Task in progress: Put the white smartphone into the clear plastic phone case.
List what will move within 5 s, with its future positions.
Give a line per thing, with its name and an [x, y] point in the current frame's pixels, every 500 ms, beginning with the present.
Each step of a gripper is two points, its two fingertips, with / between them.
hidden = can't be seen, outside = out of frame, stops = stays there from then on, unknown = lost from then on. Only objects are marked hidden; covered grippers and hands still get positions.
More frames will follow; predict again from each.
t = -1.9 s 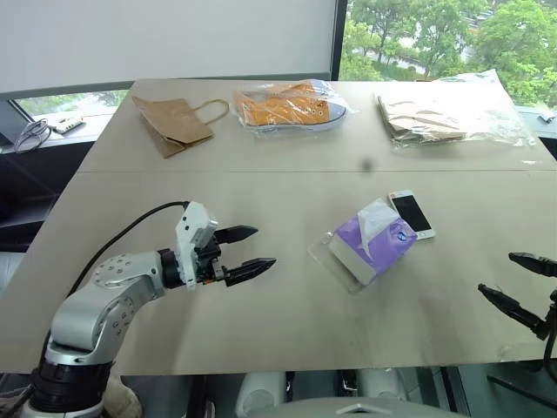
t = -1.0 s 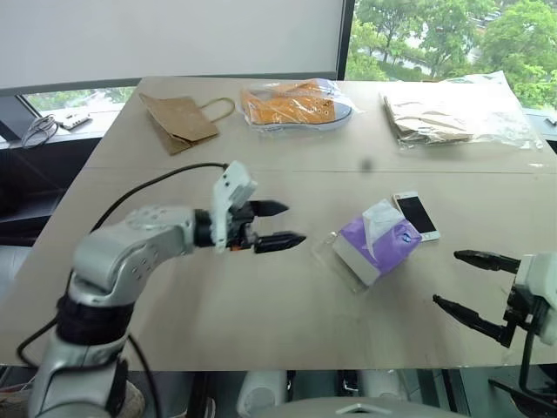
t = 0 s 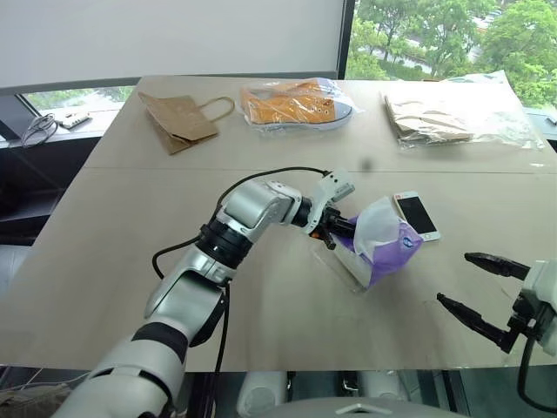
purple tissue pack: [379, 246] [292, 174] [263, 180] [234, 185] [222, 187] stops
clear plastic phone case: [345, 264] [345, 264] [345, 264] [345, 264] [345, 263] [345, 262] [334, 260] [320, 257] [317, 257] [323, 252] [325, 251]
left gripper: [364, 226]/[366, 233] [275, 172]/[276, 178] [292, 197]/[294, 217] [310, 223]/[313, 256] [327, 247]/[326, 278] [331, 263]/[330, 272] [324, 267]/[324, 272] [314, 269]/[315, 274] [312, 269]/[313, 274] [320, 264]/[321, 268] [308, 226]/[318, 250]
right gripper: [464, 255]/[437, 295] [440, 244]/[417, 286] [437, 242]/[415, 282] [434, 239]/[413, 278] [445, 258]/[426, 302] [460, 272]/[439, 317] [454, 255]/[429, 291] [443, 231]/[412, 255] [438, 219]/[403, 238] [440, 220]/[405, 237] [428, 219]/[400, 231]

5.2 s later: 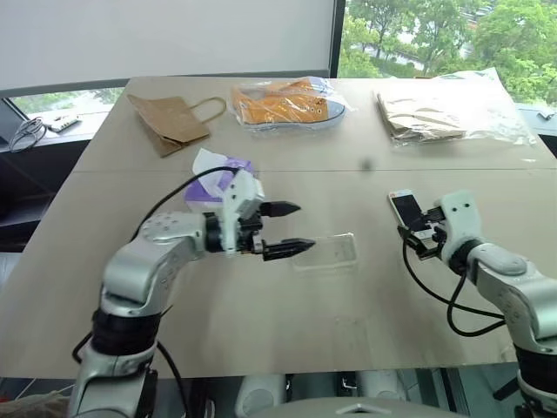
white smartphone: [413, 214] [412, 214] [411, 213] [375, 228] [336, 246] stops
left gripper: [301, 208]/[316, 242] [284, 210]/[303, 243] [275, 218]/[296, 252] [269, 235]/[288, 271] [264, 251]/[280, 288] [261, 253]/[278, 289] [260, 253]/[278, 289] [261, 253]/[278, 290] [263, 254]/[278, 287] [269, 255]/[277, 271] [281, 258]/[283, 260]
right gripper: [422, 218]/[398, 228] [419, 214]/[398, 229] [421, 212]/[401, 229] [387, 221]/[376, 244] [342, 228]/[349, 261] [339, 229]/[348, 262] [340, 230]/[346, 262] [341, 230]/[346, 263] [339, 231]/[345, 262] [334, 236]/[336, 242] [313, 243]/[315, 248]

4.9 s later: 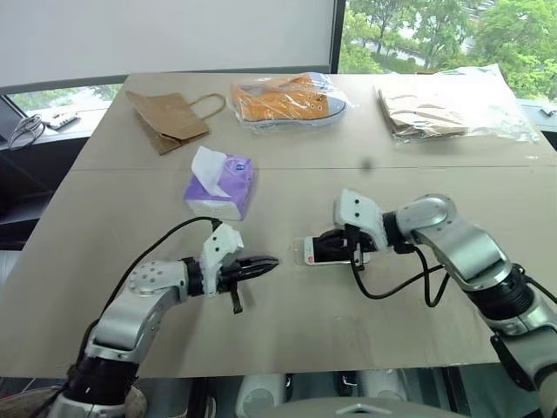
left gripper: [278, 259]/[279, 262] [283, 258]/[285, 261] [286, 259]/[287, 262] [289, 259]/[290, 263] [289, 259]/[290, 263] [289, 259]/[290, 263] [290, 259]/[291, 263] [290, 264]/[291, 266] [292, 258]/[293, 260] [293, 252]/[294, 254] [294, 249]/[294, 252]
right gripper: [314, 245]/[316, 250] [316, 247]/[318, 253] [320, 253]/[322, 258] [324, 259]/[326, 264] [317, 261]/[319, 265] [308, 249]/[309, 253] [310, 251]/[311, 255] [311, 253]/[312, 258] [336, 248]/[337, 252] [361, 243]/[362, 246] [367, 239]/[368, 242]

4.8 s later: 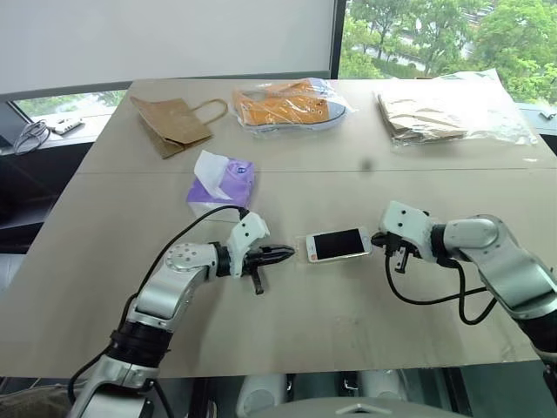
white smartphone: [339, 244] [330, 245] [323, 246] [322, 246] stops
left gripper: [294, 249]/[295, 252] [293, 249]/[294, 252] [291, 248]/[292, 252] [298, 246]/[299, 250] [305, 244]/[306, 248] [311, 242]/[312, 246] [309, 244]/[311, 248] [308, 245]/[310, 249] [307, 247]/[309, 251] [308, 250]/[310, 254] [310, 244]/[311, 249]
right gripper: [371, 239]/[372, 242] [363, 240]/[363, 243] [355, 240]/[356, 244] [359, 236]/[359, 240] [363, 232]/[363, 236] [364, 229]/[363, 233] [355, 232]/[355, 236] [346, 235]/[346, 239] [339, 237]/[340, 241] [341, 238]/[342, 242] [352, 253]/[352, 257]

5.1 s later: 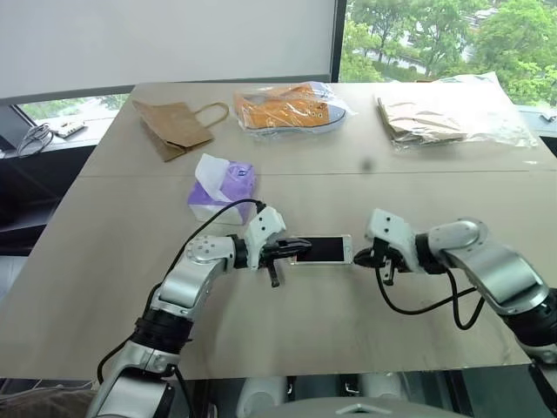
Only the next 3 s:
left gripper: [311, 243]/[312, 247] [310, 243]/[311, 246] [311, 244]/[312, 247] [311, 247]/[312, 251] [311, 251]/[312, 254] [305, 247]/[310, 255] [279, 231]/[295, 257]
right gripper: [354, 257]/[354, 261] [346, 262]/[346, 266] [337, 259]/[337, 264] [338, 256]/[338, 260] [339, 253]/[340, 257] [344, 248]/[342, 256] [398, 236]/[379, 263]

